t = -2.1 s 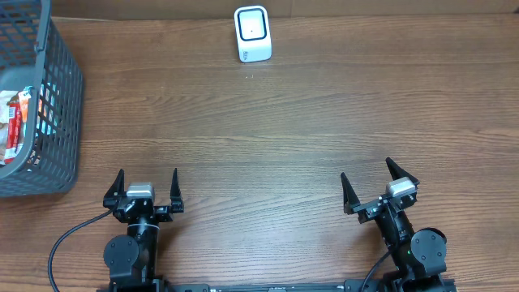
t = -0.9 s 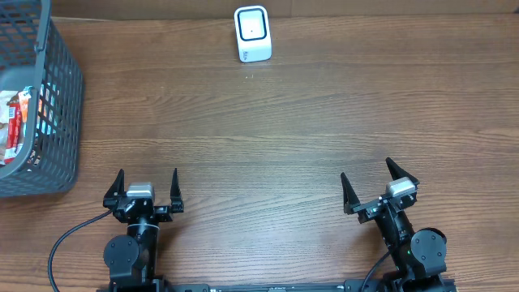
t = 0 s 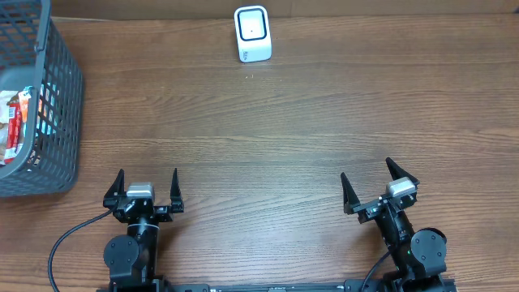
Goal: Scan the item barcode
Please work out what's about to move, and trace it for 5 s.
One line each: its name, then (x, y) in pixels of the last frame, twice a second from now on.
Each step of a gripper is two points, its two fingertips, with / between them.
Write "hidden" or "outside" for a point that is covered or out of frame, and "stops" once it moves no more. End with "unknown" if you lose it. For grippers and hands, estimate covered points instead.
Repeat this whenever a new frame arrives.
robot's left gripper: (127, 171)/(172, 170) (127, 171)/(172, 170) (127, 171)/(172, 170) (127, 171)/(172, 170) (127, 171)/(172, 170) (134, 170)/(177, 170) (150, 174)/(191, 178) (145, 158)/(188, 163) (142, 135)/(186, 138) (147, 115)/(179, 115) (163, 117)/(163, 117)

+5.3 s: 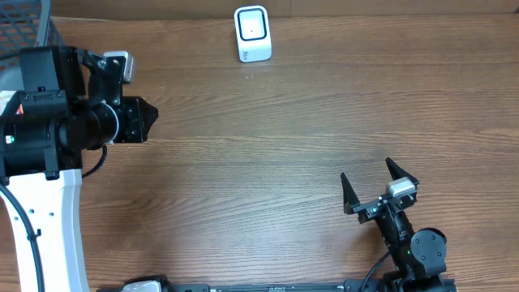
robot's left gripper: (144, 112)/(154, 112) (98, 71)/(142, 71) outside/(34, 7) outside/(10, 43) outside/(5, 72) outside/(5, 90) outside/(35, 98) (22, 117)/(59, 104) (41, 125)/(65, 115) (42, 124)/(59, 117) outside/(14, 86)

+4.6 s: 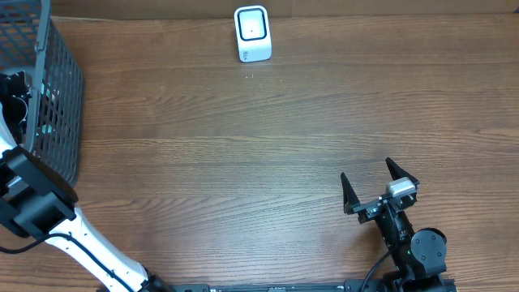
teal packet: (40, 111) hidden (71, 42) (150, 71) (259, 117) (308, 158) (318, 163) (319, 162) (317, 168) stops
small orange packet: hidden hidden (62, 45) (143, 70) (242, 99) hidden hidden hidden hidden hidden hidden
robot's left gripper: (41, 124)/(58, 117) outside (8, 56)/(37, 45) (156, 78)/(182, 79) (249, 123)/(269, 129) (292, 157)/(309, 167) (304, 162)/(321, 172) (304, 161)/(320, 170) (297, 162)/(324, 178) (292, 162)/(326, 181) (294, 154)/(328, 173)

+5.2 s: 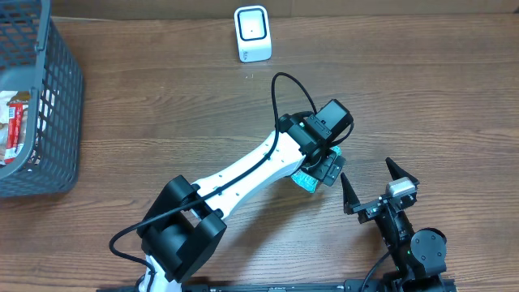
teal packet: (315, 168) (315, 168) (315, 167) (308, 161) (297, 152) (277, 157) (285, 170) (291, 172) stops
small orange packet: hidden (312, 165) hidden hidden hidden hidden (283, 170) (286, 172) (280, 177) (282, 179) (283, 181)
green-lidded jar: hidden hidden hidden hidden (311, 169) (311, 169) (316, 170) (324, 174) stops
robot's left gripper: (295, 152)/(330, 171) (298, 140)/(333, 160) (296, 152)/(322, 167) (303, 151)/(320, 161) (283, 139)/(300, 147) (269, 147)/(285, 154) (283, 165)/(300, 171) (281, 164)/(297, 170) (273, 164)/(297, 172) (277, 166)/(297, 172) (283, 166)/(305, 173)

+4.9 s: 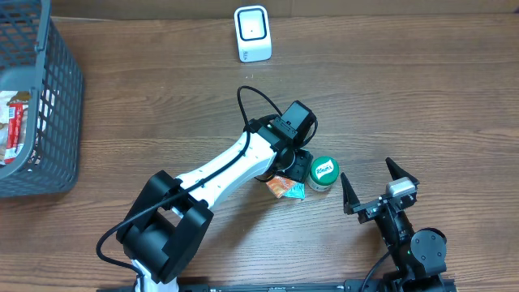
robot's left gripper: (283, 166)/(305, 173) (276, 140)/(302, 147) (214, 46)/(254, 49) (63, 0)/outside outside/(22, 18) outside/(13, 54) outside outside/(13, 113) outside/(34, 121) (16, 137)/(32, 130) (24, 129)/(24, 129)

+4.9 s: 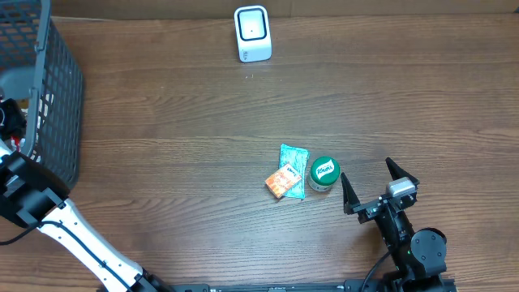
long red packet: (15, 134) hidden hidden hidden hidden (42, 122) (59, 116) (62, 118) (59, 124) (54, 132) hidden
robot's left gripper: (23, 130)/(23, 130) outside outside outside outside (5, 130)/(40, 115) (13, 130)/(50, 114) (25, 116)/(61, 103) (31, 124)/(69, 114) (37, 127)/(54, 123) (48, 127)/(48, 127)

